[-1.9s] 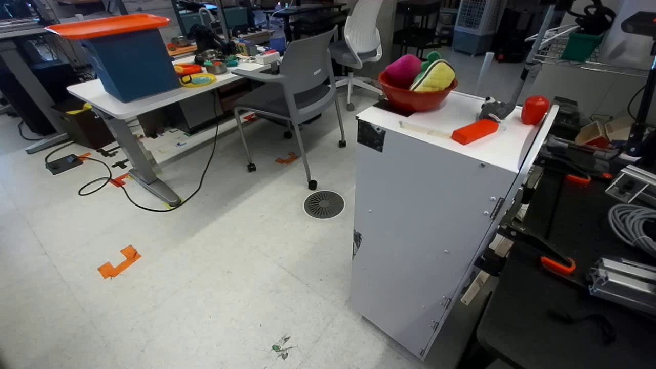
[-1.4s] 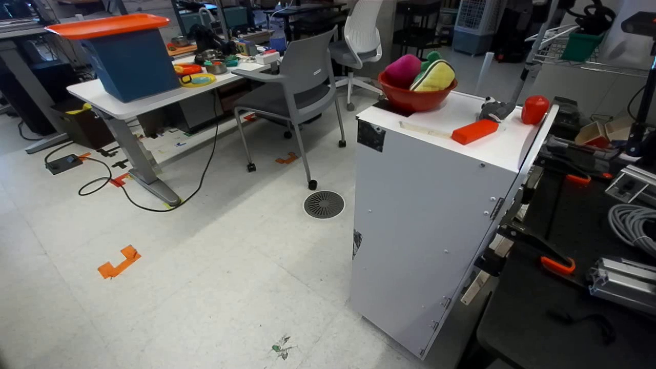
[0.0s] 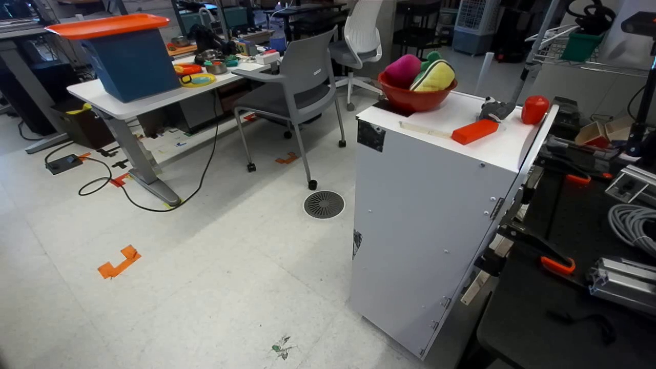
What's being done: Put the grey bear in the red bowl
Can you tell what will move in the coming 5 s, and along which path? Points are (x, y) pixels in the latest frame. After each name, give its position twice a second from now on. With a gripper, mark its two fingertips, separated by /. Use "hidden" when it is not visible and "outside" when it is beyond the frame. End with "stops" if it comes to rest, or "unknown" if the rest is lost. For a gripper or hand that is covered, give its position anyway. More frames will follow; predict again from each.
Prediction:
black robot gripper: outside outside outside outside outside (534, 75)/(554, 62) (534, 65)/(556, 49) (518, 54)/(541, 38) (497, 71)/(520, 54) (490, 97)/(510, 80) (489, 110)/(508, 93)

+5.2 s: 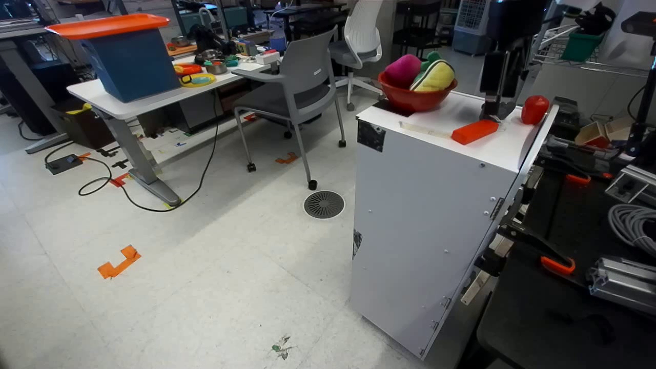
grey plush bear: (498, 110) (498, 110) (496, 109) (494, 108) (498, 92) (505, 72) (510, 53) (509, 43) (493, 39) (479, 37) (474, 37)
black robot gripper: (489, 114)/(507, 97) (489, 118)/(506, 103) (491, 116)/(503, 104) (493, 112)/(500, 104) (498, 95)/(504, 89) (505, 75)/(511, 69) (510, 56)/(516, 50) (509, 46)/(515, 40) (492, 42)/(499, 36) (478, 39)/(485, 33) (473, 39)/(480, 33)

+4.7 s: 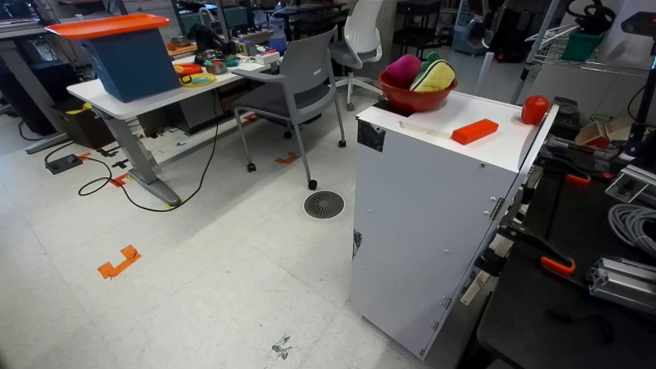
grey plush bear: (476, 37) (473, 38) (476, 42) (467, 41) (453, 31) (439, 19) (430, 24) (426, 44) (422, 63) stops
black robot gripper: (475, 39)/(482, 33) (472, 40)/(479, 34) (475, 44)/(482, 37) (466, 43)/(473, 37) (451, 33)/(458, 27) (437, 21)/(444, 15) (426, 19)/(437, 11) (421, 23)/(437, 14) (415, 27)/(437, 16) outside outside

